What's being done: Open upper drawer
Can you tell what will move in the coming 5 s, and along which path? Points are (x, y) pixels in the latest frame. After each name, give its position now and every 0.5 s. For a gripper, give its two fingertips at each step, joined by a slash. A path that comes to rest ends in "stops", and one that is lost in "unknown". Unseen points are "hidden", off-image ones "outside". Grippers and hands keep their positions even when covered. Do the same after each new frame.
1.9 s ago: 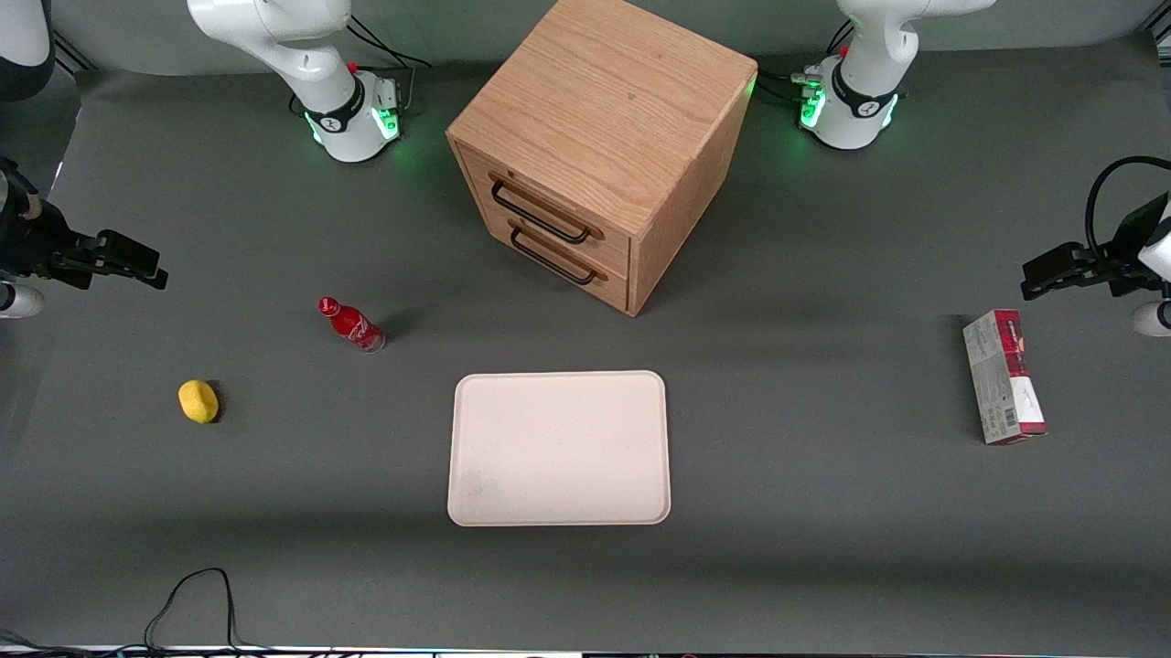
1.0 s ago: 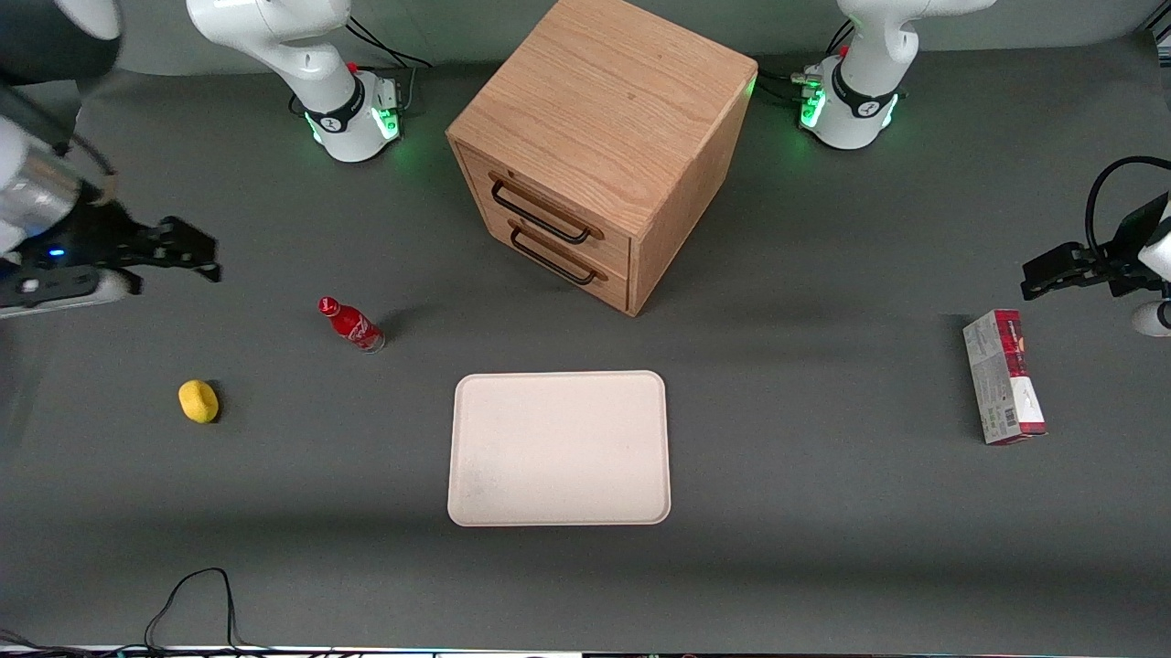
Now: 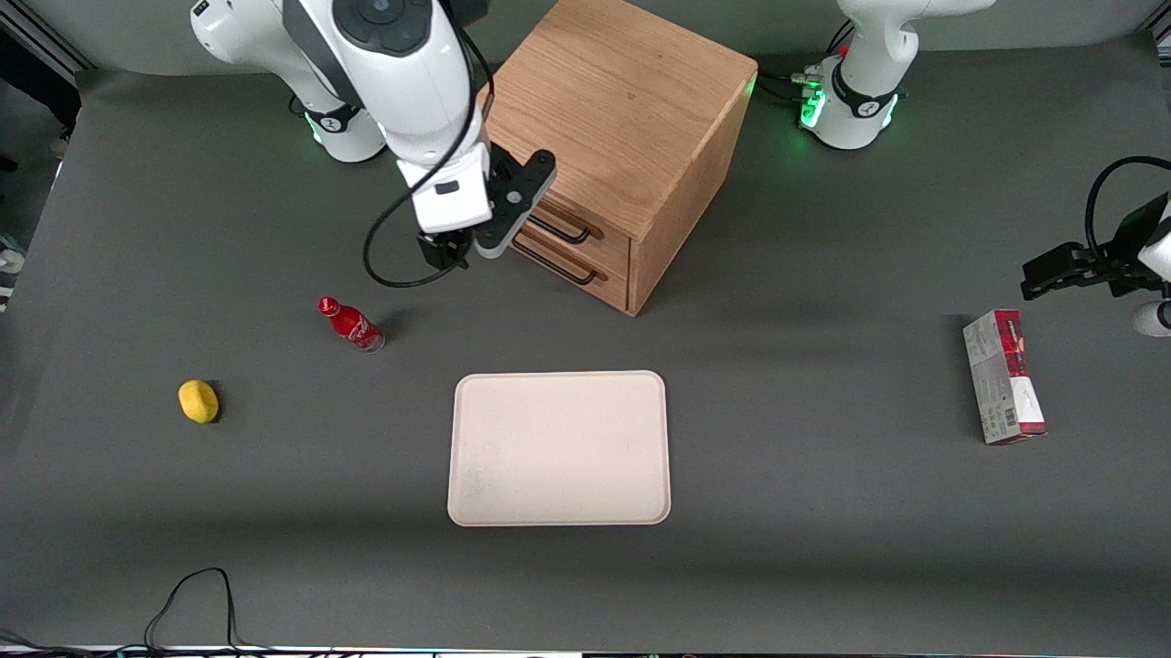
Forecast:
upper wooden drawer with black handle: (584, 148) (584, 148) (584, 148) (584, 148) (584, 148) (584, 148) (584, 148) (582, 149) (574, 161) (562, 179) (554, 192)
gripper: (463, 264)/(501, 211) (492, 253)/(521, 196) (498, 251)/(526, 194) (508, 250)/(533, 197) (509, 262)/(535, 211) (507, 266)/(533, 216) (508, 269)/(533, 219) (511, 277)/(536, 229) (501, 289)/(528, 240) (491, 306)/(520, 257) (478, 320)/(509, 271)

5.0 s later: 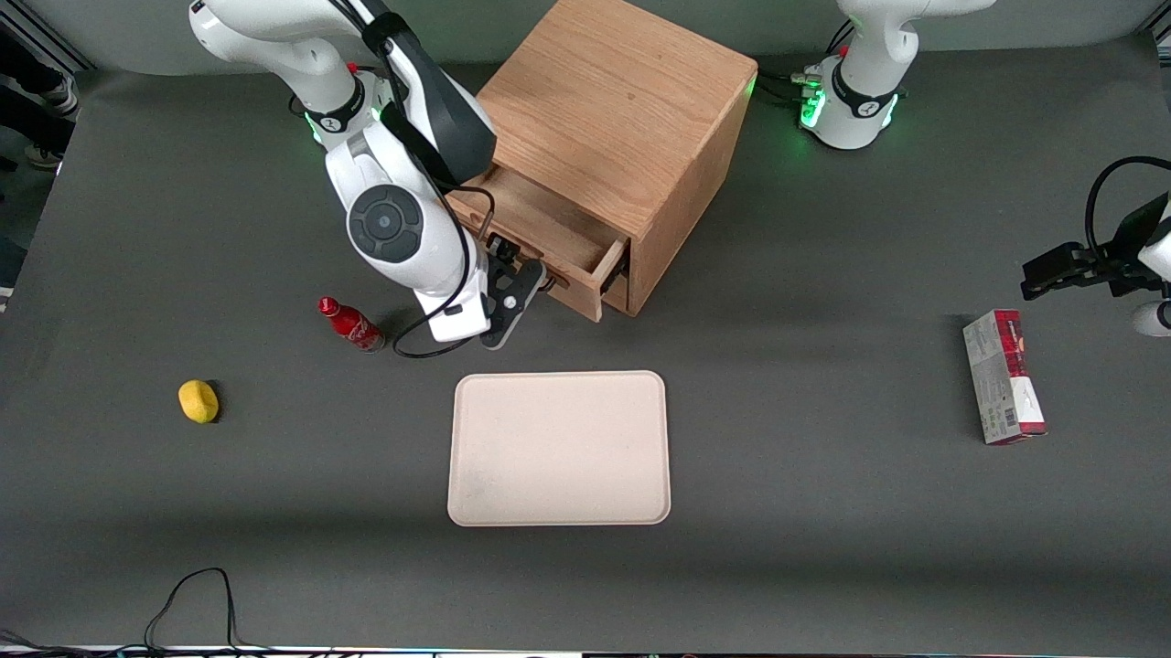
upper wooden drawer with black handle: (554, 192) (544, 204) (534, 219) (523, 235) (510, 253) (502, 265) stops
gripper: (478, 320)/(508, 271) (466, 336)/(497, 288) (452, 351)/(486, 303) (434, 370)/(469, 323) (419, 383)/(455, 337) (400, 396)/(437, 350) (397, 401)/(436, 354) (309, 378)/(367, 332) (157, 325)/(235, 303) (90, 306)/(163, 298) (81, 301)/(153, 295)

